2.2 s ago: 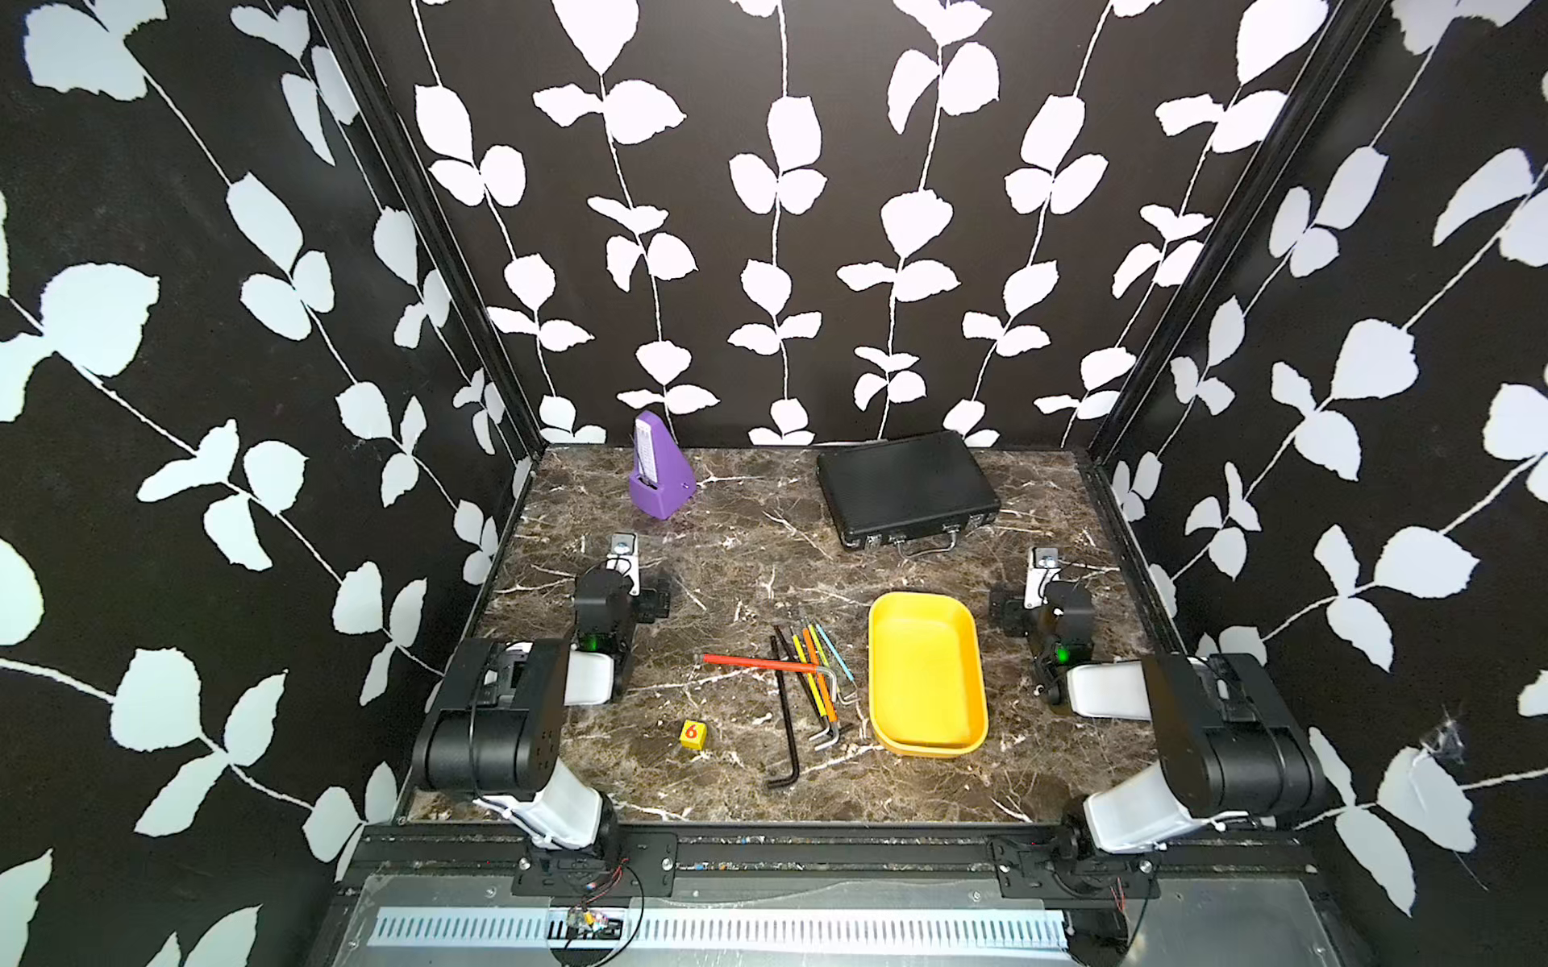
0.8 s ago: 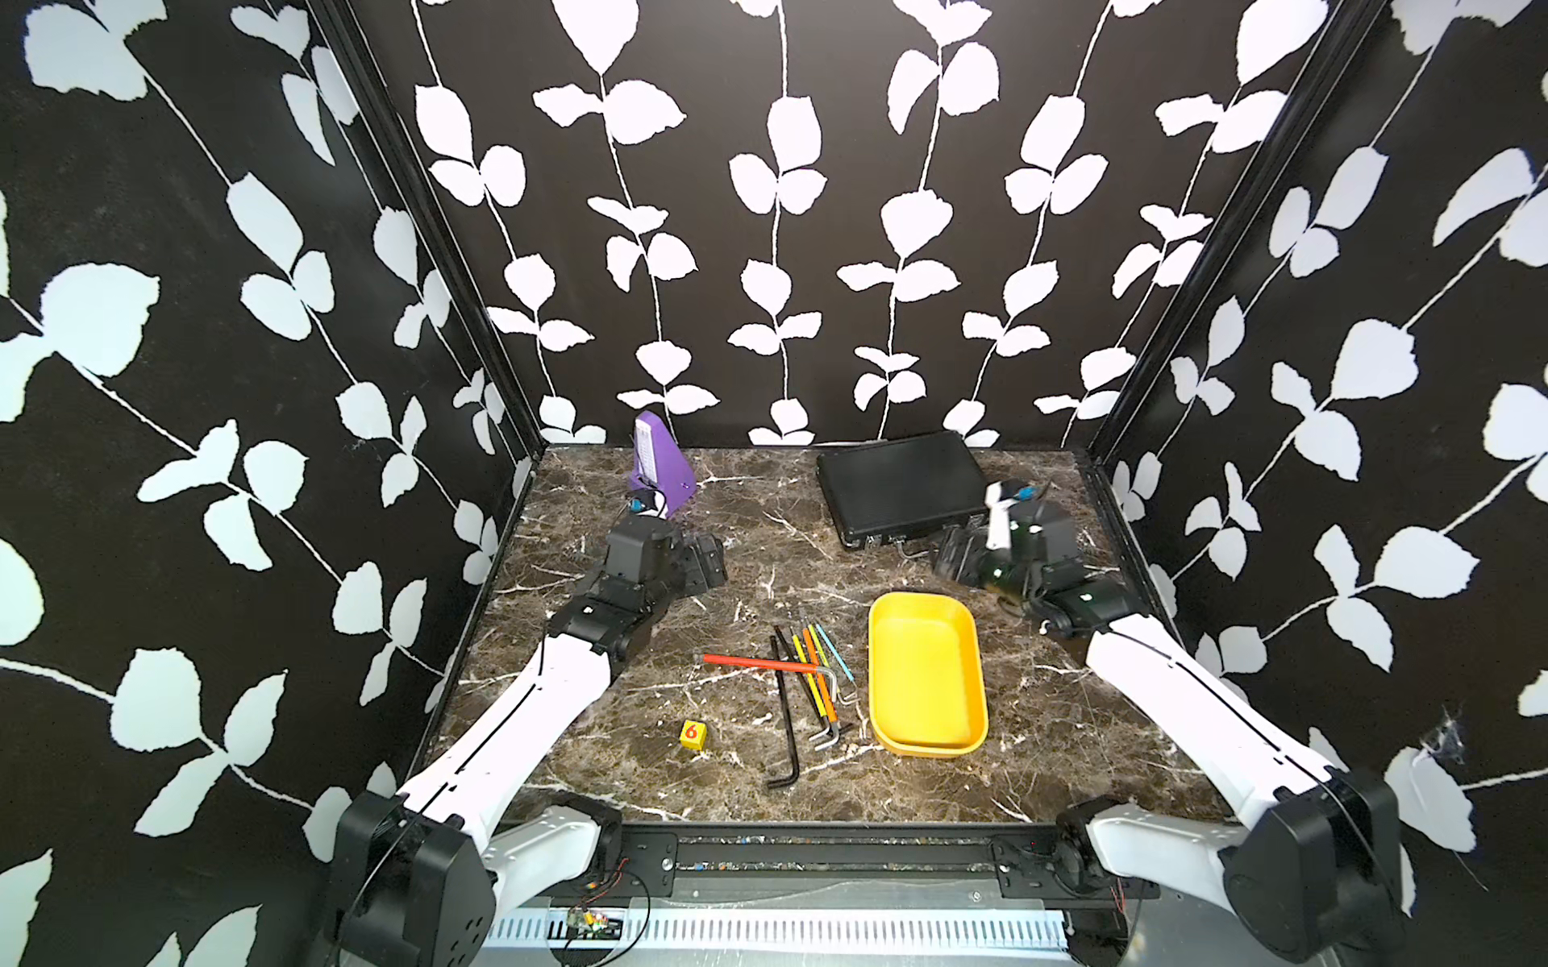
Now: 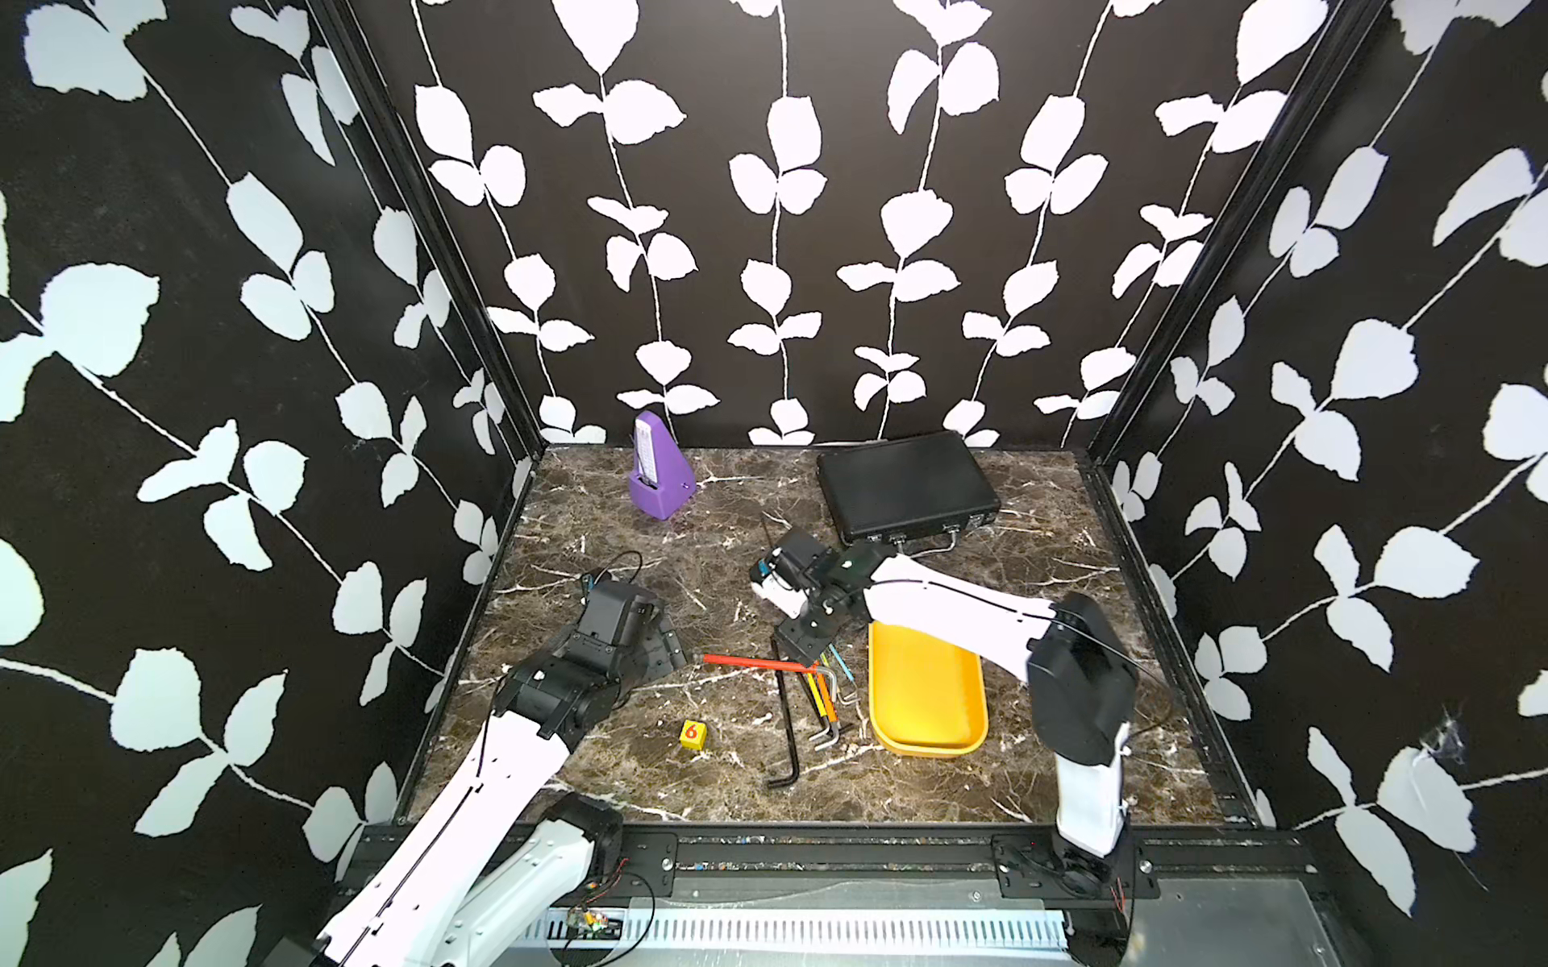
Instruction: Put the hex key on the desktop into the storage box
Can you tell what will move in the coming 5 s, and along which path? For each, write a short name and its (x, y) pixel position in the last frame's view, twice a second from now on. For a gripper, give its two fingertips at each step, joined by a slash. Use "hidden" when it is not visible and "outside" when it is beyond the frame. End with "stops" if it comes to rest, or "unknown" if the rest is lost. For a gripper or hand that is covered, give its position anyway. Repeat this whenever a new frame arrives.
red hex key: (767, 665) (766, 665) (763, 664) (768, 657) (801, 631) (908, 622) (915, 663) stops
right gripper: (781, 648)/(808, 660) (778, 653)/(800, 662) (784, 673)/(797, 661) (786, 671)/(793, 661) (818, 654)/(826, 645) (915, 658)/(927, 654) (917, 689)/(930, 687) (920, 690)/(937, 688) (923, 691)/(944, 689) (853, 705)/(880, 697) (780, 720)/(812, 709)

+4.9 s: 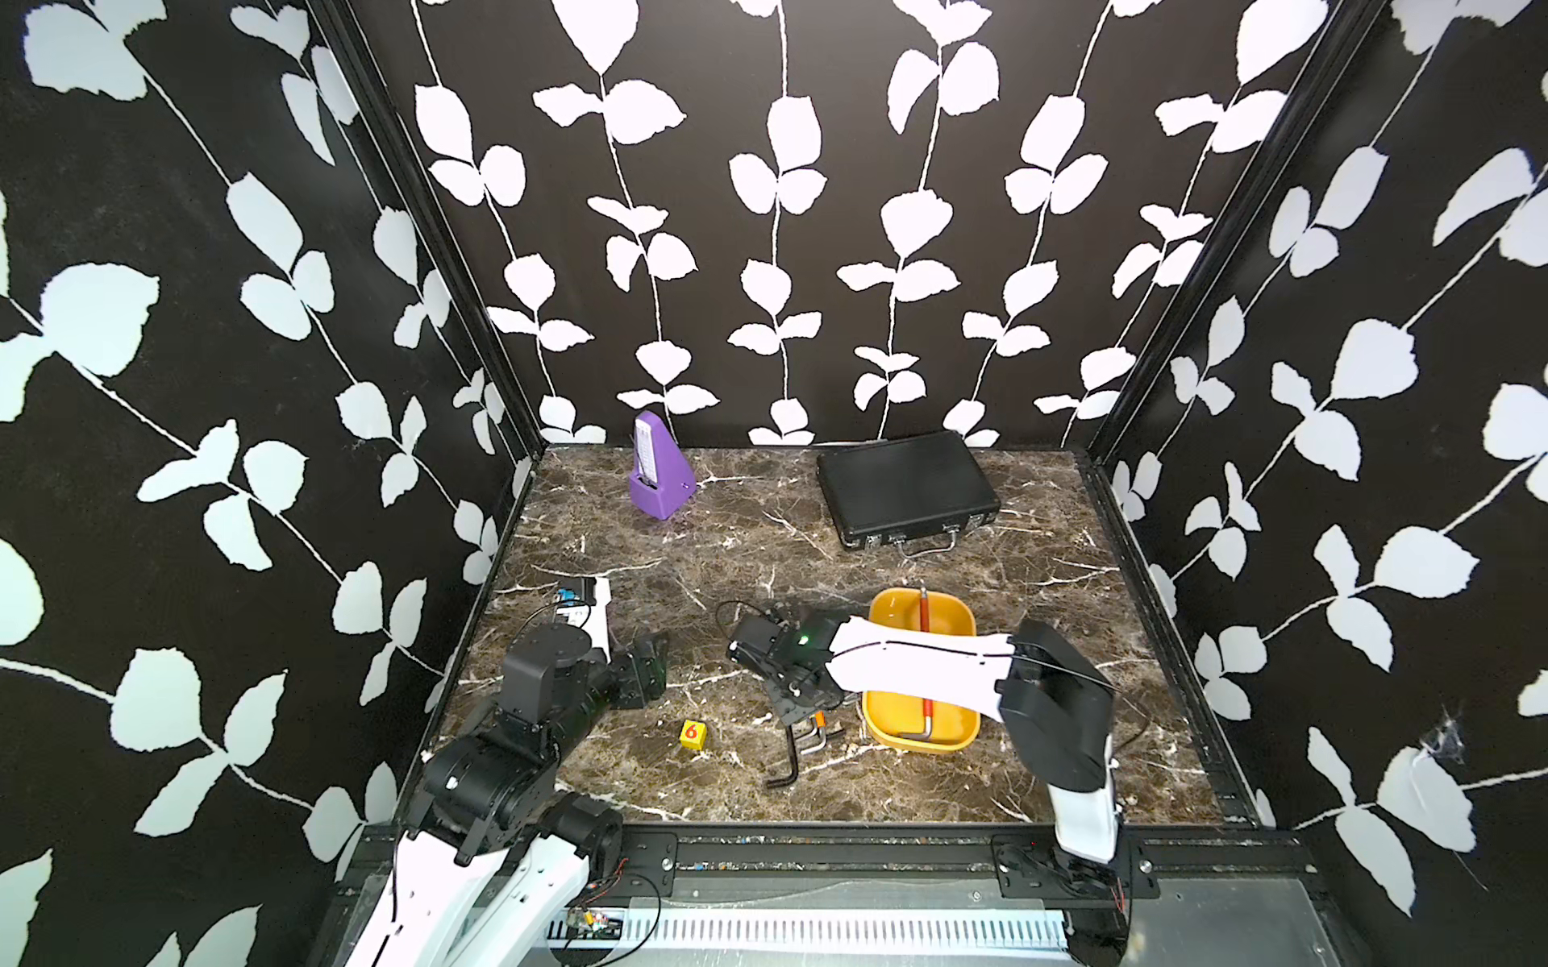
right gripper: (781, 718)/(815, 706) (773, 730)/(801, 720) (822, 701)/(845, 693) (881, 678)/(904, 672) (903, 679)/(927, 674) (912, 683)/(937, 679) (905, 692)/(929, 687) (900, 679)/(924, 674) (912, 665)/(941, 658) (808, 696)/(839, 684) (791, 714)/(820, 704)

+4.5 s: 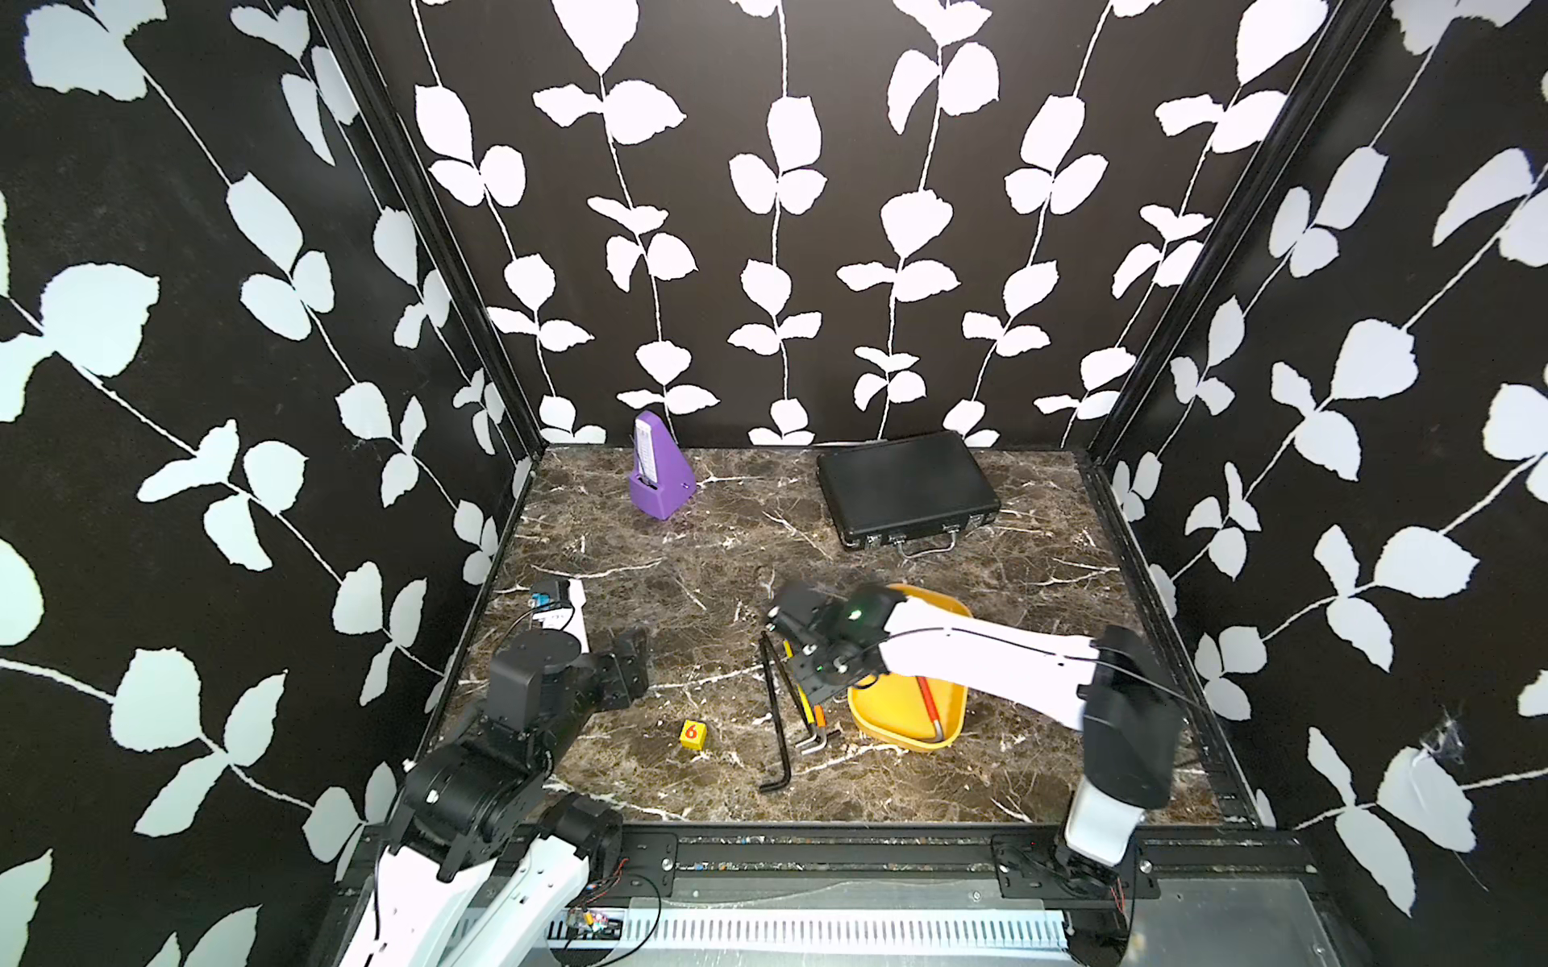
large black hex key: (776, 713) (776, 713) (776, 713) (793, 694) (822, 662) (850, 629) (874, 626) (896, 641) (918, 656) stops
right gripper: (808, 696)/(839, 684) (791, 714)/(820, 704) (774, 733)/(801, 724) (786, 720)/(809, 714) (817, 687)/(836, 682) (849, 654)/(863, 651) (873, 647)/(886, 645) (893, 659)/(908, 655) (913, 670)/(930, 665) (902, 674)/(924, 667) (837, 694)/(863, 684)

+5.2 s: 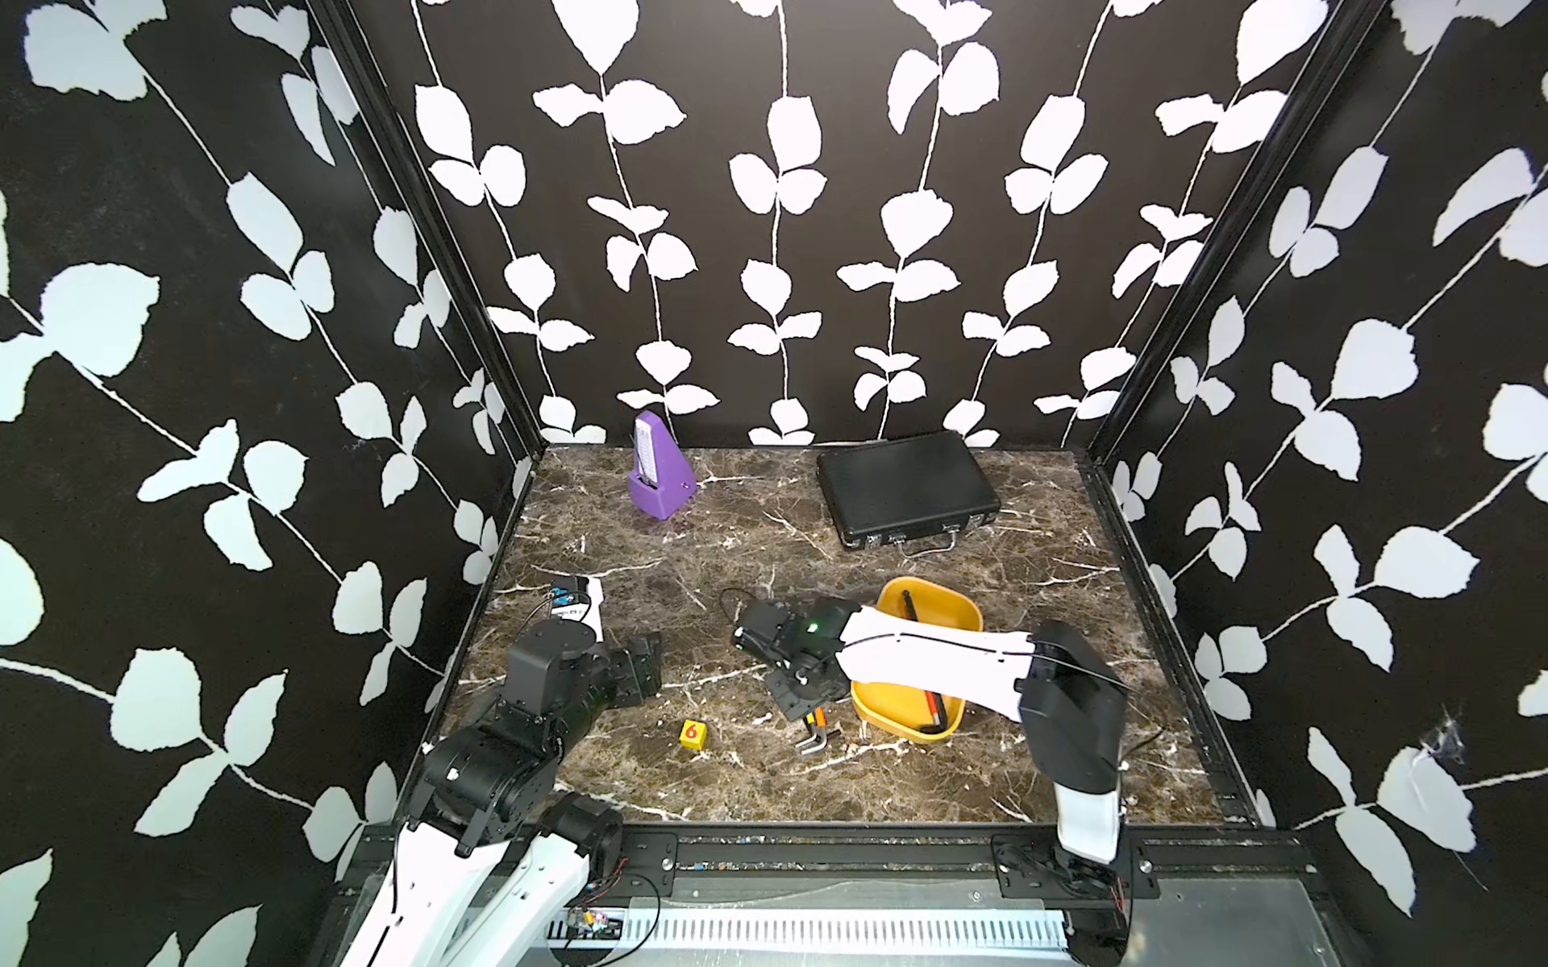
medium black hex key: (791, 689) (791, 689) (791, 689) (791, 689) (791, 689) (791, 689) (790, 688) (789, 682) (775, 679) (765, 675) (762, 651)
right gripper: (791, 713)/(817, 703) (793, 694)/(820, 684) (823, 694)/(849, 684) (819, 700)/(846, 690) (794, 710)/(821, 700) (778, 714)/(805, 704) (777, 710)/(803, 701) (783, 704)/(801, 699) (770, 697)/(785, 694) (760, 687)/(775, 685) (759, 667)/(772, 664)

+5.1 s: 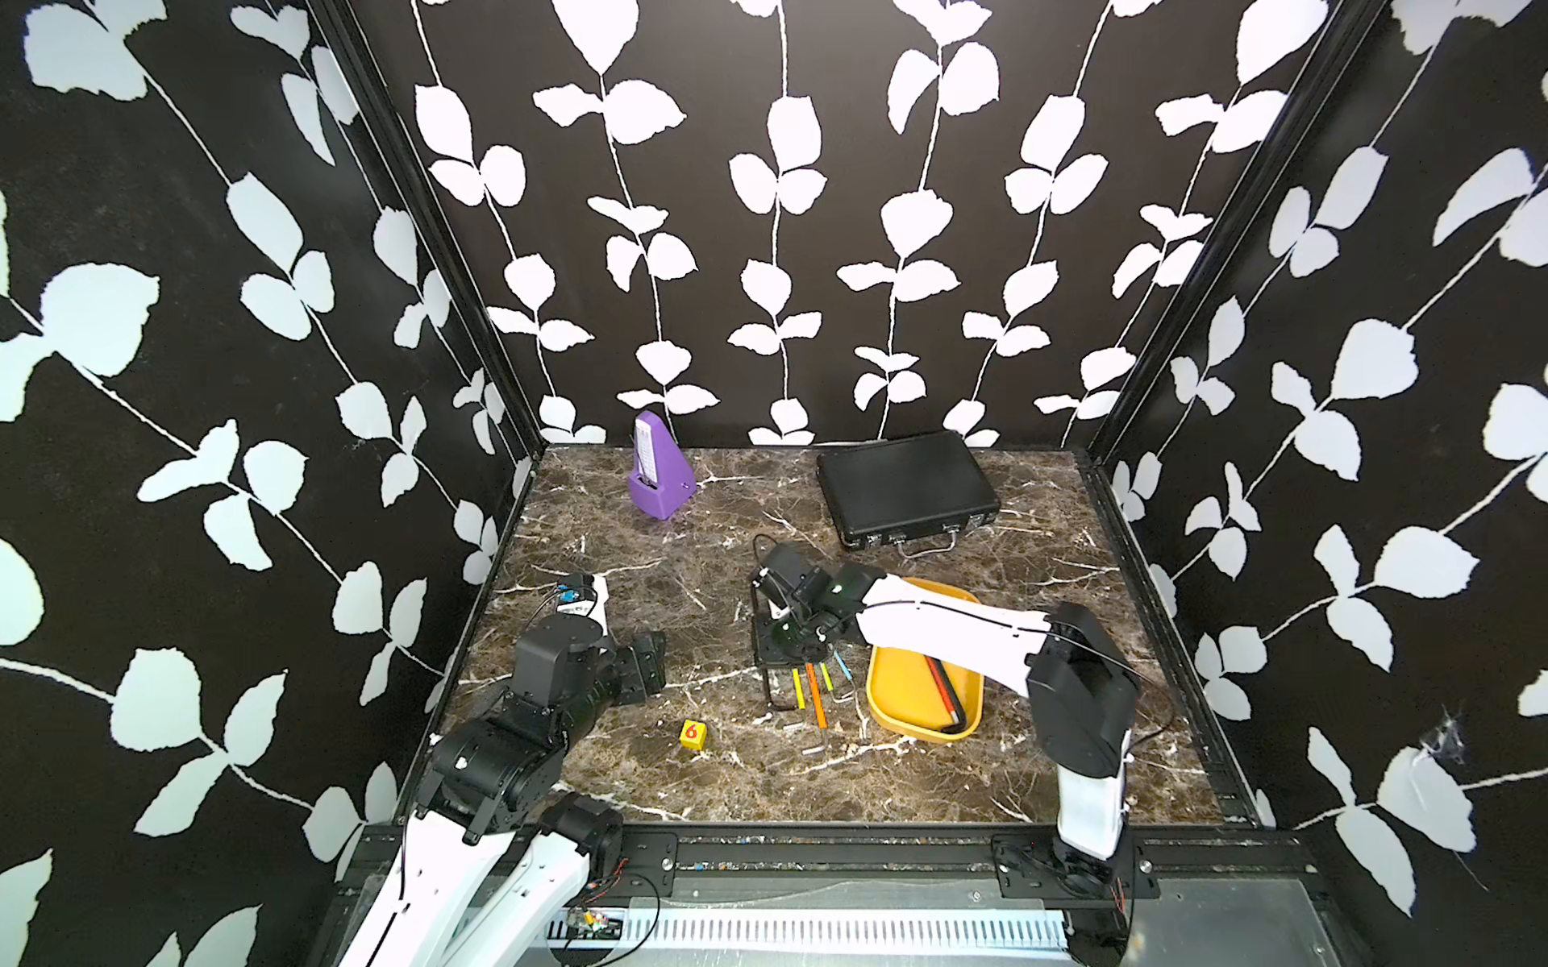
medium black hex key: (762, 645) (883, 619) (912, 655) stops
left gripper: (663, 636)/(660, 684) (663, 636)/(663, 684) (665, 633)/(663, 682) (665, 633)/(663, 682) (665, 633)/(663, 682) (677, 647)/(669, 691) stops
right gripper: (759, 662)/(772, 660) (878, 638)/(890, 636) (907, 667)/(919, 665) (903, 675)/(925, 671) (852, 683)/(878, 674) (799, 690)/(825, 682) (781, 691)/(808, 684) (779, 690)/(800, 684) (784, 688)/(798, 684) (786, 687)/(798, 684) (786, 674)/(798, 672)

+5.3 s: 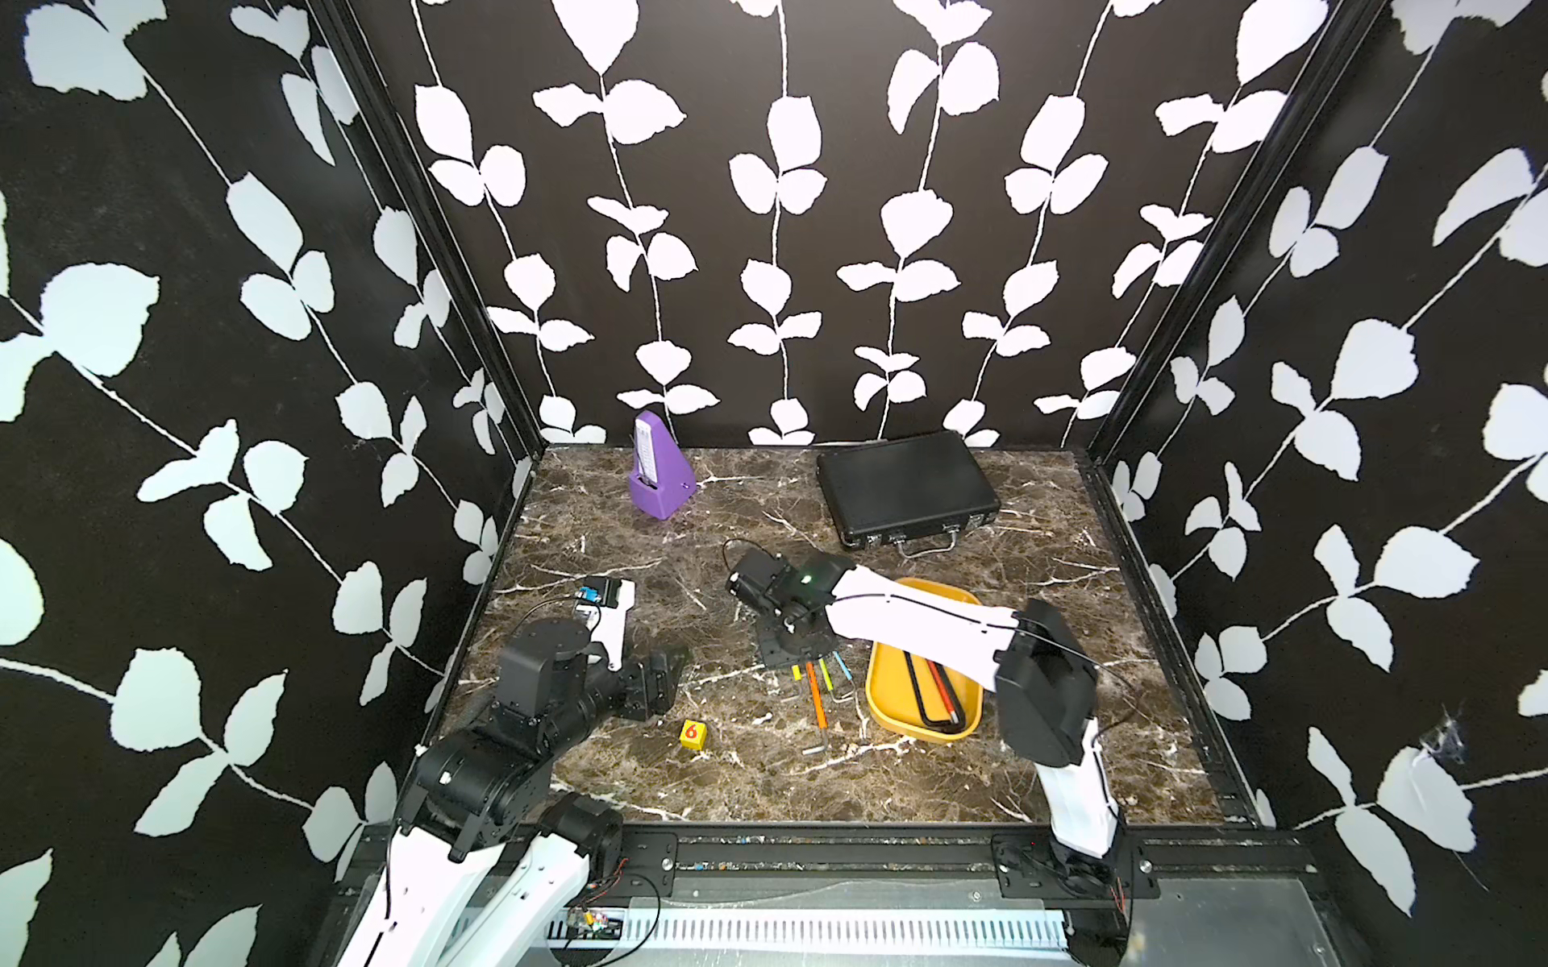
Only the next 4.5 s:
yellow hex key: (789, 636) (888, 631) (930, 670) stops
right gripper: (786, 660)/(798, 658) (885, 648)/(897, 645) (923, 676)/(936, 673) (916, 679)/(932, 676) (898, 682)/(922, 676) (833, 696)/(858, 686) (805, 711)/(829, 702) stops

